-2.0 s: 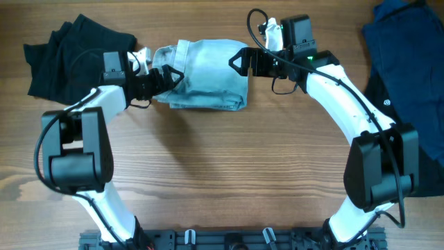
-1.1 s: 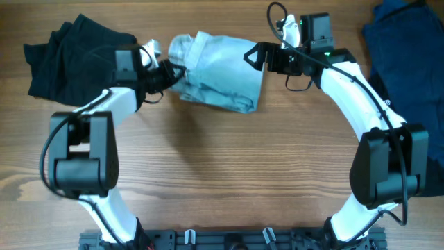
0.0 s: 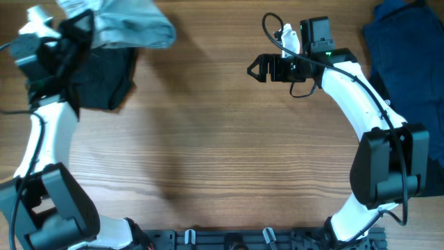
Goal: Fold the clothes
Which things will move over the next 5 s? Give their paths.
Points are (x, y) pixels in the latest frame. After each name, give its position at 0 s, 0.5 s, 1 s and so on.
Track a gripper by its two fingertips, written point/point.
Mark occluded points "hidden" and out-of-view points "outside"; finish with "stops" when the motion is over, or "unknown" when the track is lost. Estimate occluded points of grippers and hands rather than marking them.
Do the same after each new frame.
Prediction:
folded light blue denim shorts: (118, 20) (51, 28) (59, 40) (66, 52) (70, 60) stops
robot's left gripper: (90, 15)/(90, 14) (27, 29)/(27, 27) (46, 39)/(46, 37) (73, 72)/(67, 50) (65, 61)/(52, 36) (68, 21)/(68, 21) (73, 28)/(74, 28) (54, 25)/(58, 25) (66, 47)/(66, 47) (29, 58)/(31, 57) (32, 73)/(34, 72)

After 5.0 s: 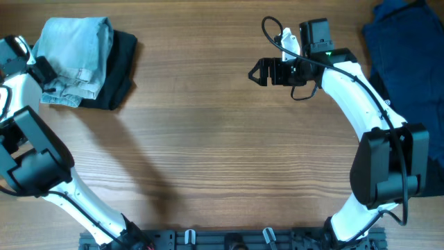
robot's left gripper: (32, 73)/(34, 72) (19, 60)/(31, 53) (53, 22)/(86, 16) (88, 38)/(130, 44) (102, 46)/(136, 45) (110, 67)/(148, 76) (102, 84)/(146, 92) (109, 128)/(145, 126) (108, 139)/(141, 132) stops
robot's right gripper: (250, 75)/(275, 76) (251, 64)/(278, 62) (276, 20)/(314, 10) (323, 28)/(376, 18) (316, 30)/(366, 21) (307, 30)/(353, 22) (302, 31)/(347, 23) stops

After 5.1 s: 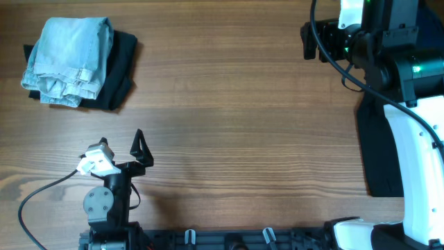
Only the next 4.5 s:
robot's right gripper: (302, 31)/(346, 23) (309, 14)/(358, 3) (313, 91)/(355, 84) (306, 126)/(344, 120) (307, 131)/(345, 125) stops

